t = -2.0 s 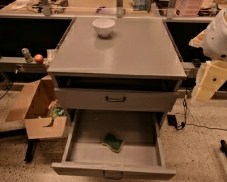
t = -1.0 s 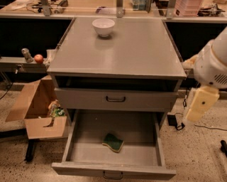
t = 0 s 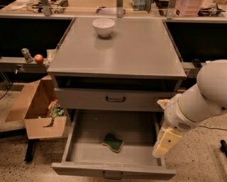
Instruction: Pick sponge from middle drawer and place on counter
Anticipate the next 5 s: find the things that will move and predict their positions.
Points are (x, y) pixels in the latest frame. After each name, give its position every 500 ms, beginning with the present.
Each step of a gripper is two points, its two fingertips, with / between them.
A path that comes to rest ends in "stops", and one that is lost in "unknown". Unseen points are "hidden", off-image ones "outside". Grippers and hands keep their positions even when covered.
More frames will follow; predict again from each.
robot gripper with yellow fingers: (158, 102)/(156, 155) (148, 107)/(143, 156) (134, 113)/(126, 157) (126, 116)/(116, 158) (121, 118)/(111, 159) (123, 121)/(113, 157) (123, 123)/(115, 155) (121, 124)/(112, 154) (120, 124)/(110, 153) (119, 125)/(109, 153) (120, 128)/(111, 154)

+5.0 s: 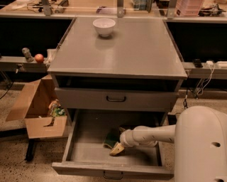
green and yellow sponge: (114, 142) (114, 142) (114, 141) (114, 141) (114, 141) (112, 141) (108, 141) (106, 137) (105, 133) (100, 127) (97, 121)
robot gripper with yellow fingers: (120, 128)/(111, 154) (118, 131)/(111, 151) (117, 134)/(112, 149) (117, 135)/(112, 149) (116, 134)/(112, 149) (114, 133)/(110, 149) (109, 133)/(108, 150) (107, 129)/(106, 146) (106, 124)/(103, 142) (101, 118)/(99, 137) (98, 111)/(96, 132)

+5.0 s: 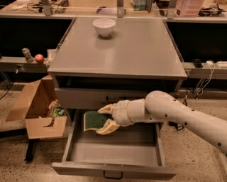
green and yellow sponge: (97, 121) (95, 103) (92, 85) (93, 77) (93, 53) (101, 36) (111, 30) (122, 34) (128, 37) (132, 41) (136, 46)
robot gripper with yellow fingers: (98, 111)/(96, 132) (95, 92)/(94, 114) (92, 73)/(91, 97) (93, 65)/(92, 89) (94, 43)/(92, 66) (105, 27)/(99, 48) (117, 22)/(107, 39) (129, 27)/(119, 43) (134, 32)/(124, 45) (139, 36)/(128, 48) (142, 42)/(131, 52)

